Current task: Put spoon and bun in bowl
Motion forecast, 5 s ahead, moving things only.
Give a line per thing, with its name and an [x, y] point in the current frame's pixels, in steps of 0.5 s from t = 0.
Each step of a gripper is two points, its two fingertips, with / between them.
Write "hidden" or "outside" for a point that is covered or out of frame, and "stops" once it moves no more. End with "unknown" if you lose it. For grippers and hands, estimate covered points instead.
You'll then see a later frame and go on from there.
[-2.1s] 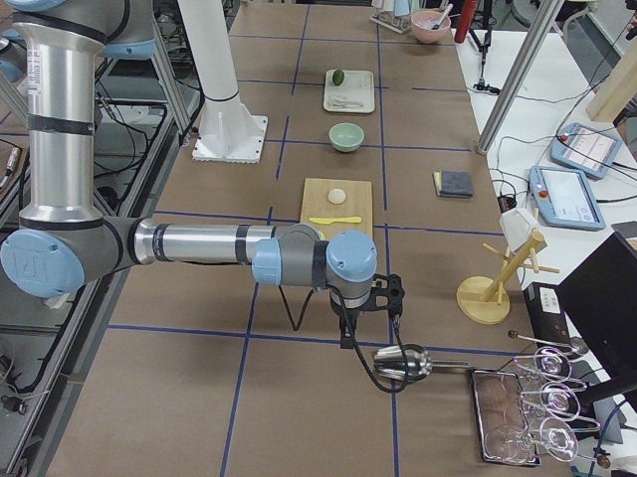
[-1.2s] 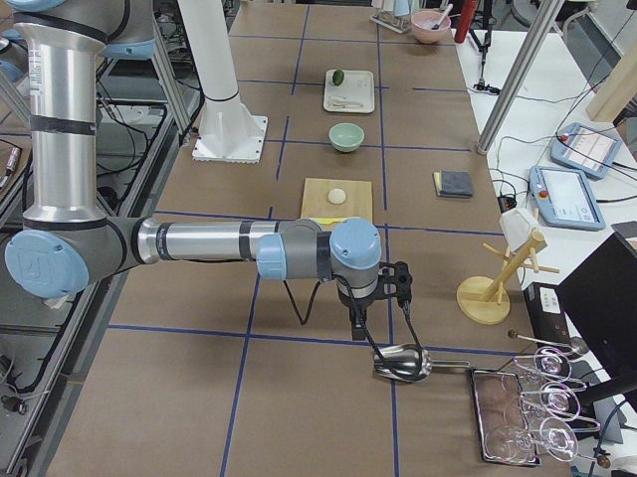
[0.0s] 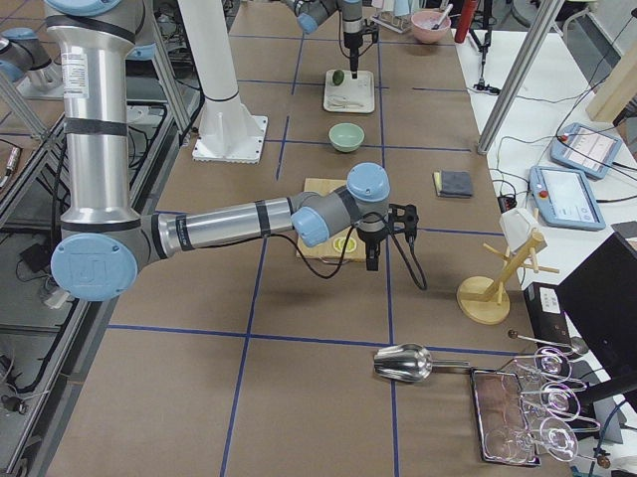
white spoon: [344, 102] [344, 102] [344, 102] [344, 102] [344, 102] [349, 98] [362, 84] [366, 86] stops
left gripper: [372, 270]/[372, 265] [364, 249]/[364, 244] [361, 237]/[361, 232] [361, 232]/[361, 228] [361, 232]/[361, 227] [361, 227]/[361, 222] [360, 214]/[360, 209] [348, 202]/[348, 198] [336, 198]/[336, 193] stops
right gripper: [354, 80]/[354, 77] [350, 96]/[350, 93] [348, 105]/[348, 101] [348, 107]/[348, 102] [349, 106]/[349, 102] [353, 101]/[353, 98] [366, 87]/[366, 84] [371, 88]/[371, 85] stops

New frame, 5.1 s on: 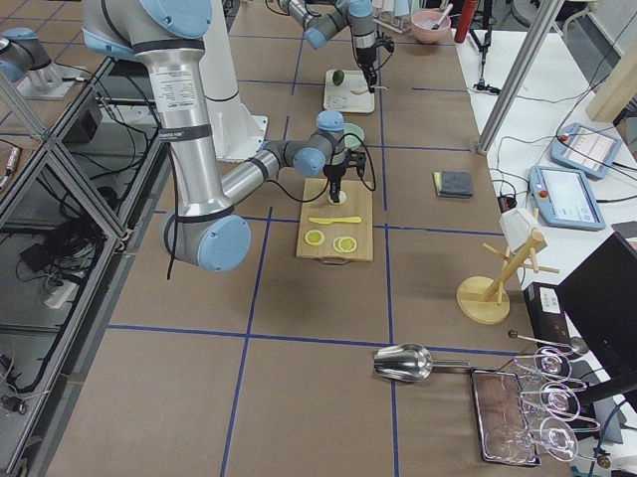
white bun: [336, 196] [343, 190] [349, 185] [355, 180] [356, 178] [354, 165] [351, 147] [348, 138] [346, 137] stops
white spoon: [367, 90] hidden hidden hidden hidden hidden [355, 135] stops
left gripper: [335, 203]/[335, 195] [342, 196]/[342, 188] [348, 188]/[348, 182] [354, 182]/[354, 176] [355, 180]/[355, 174] [353, 168]/[353, 162] [350, 149]/[350, 144] [347, 140]/[347, 135] stops
right gripper: [371, 93]/[371, 90] [367, 102]/[367, 99] [362, 110]/[362, 107] [358, 117]/[358, 114] [356, 119]/[356, 116] [360, 107]/[360, 104] [367, 87]/[367, 84] [372, 75]/[372, 71] [374, 69]/[374, 65] [376, 62]/[376, 58] [378, 56]/[378, 52]

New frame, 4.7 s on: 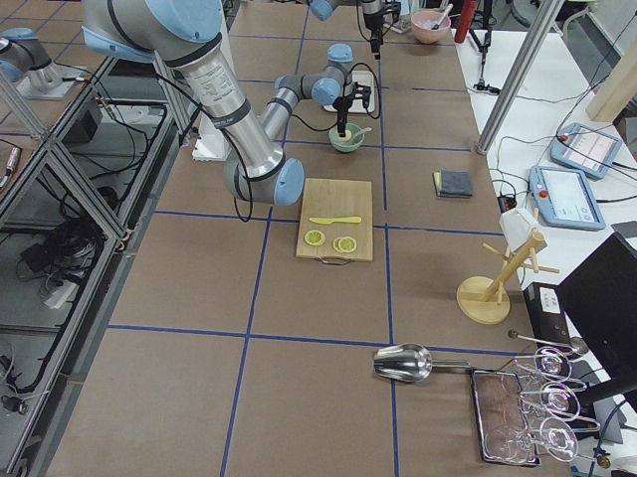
left gripper: [341, 138]/[341, 133] [347, 138]/[347, 133] [353, 137]/[353, 132] [360, 157]/[361, 152] [371, 210]/[375, 206] [381, 264]/[388, 260] [381, 304]/[387, 301] [376, 330]/[380, 326] [366, 343]/[368, 338] stops
right gripper: [377, 60]/[377, 56] [379, 54]/[379, 50] [380, 49]/[380, 45] [381, 46]/[381, 42] outside outside outside outside outside outside outside

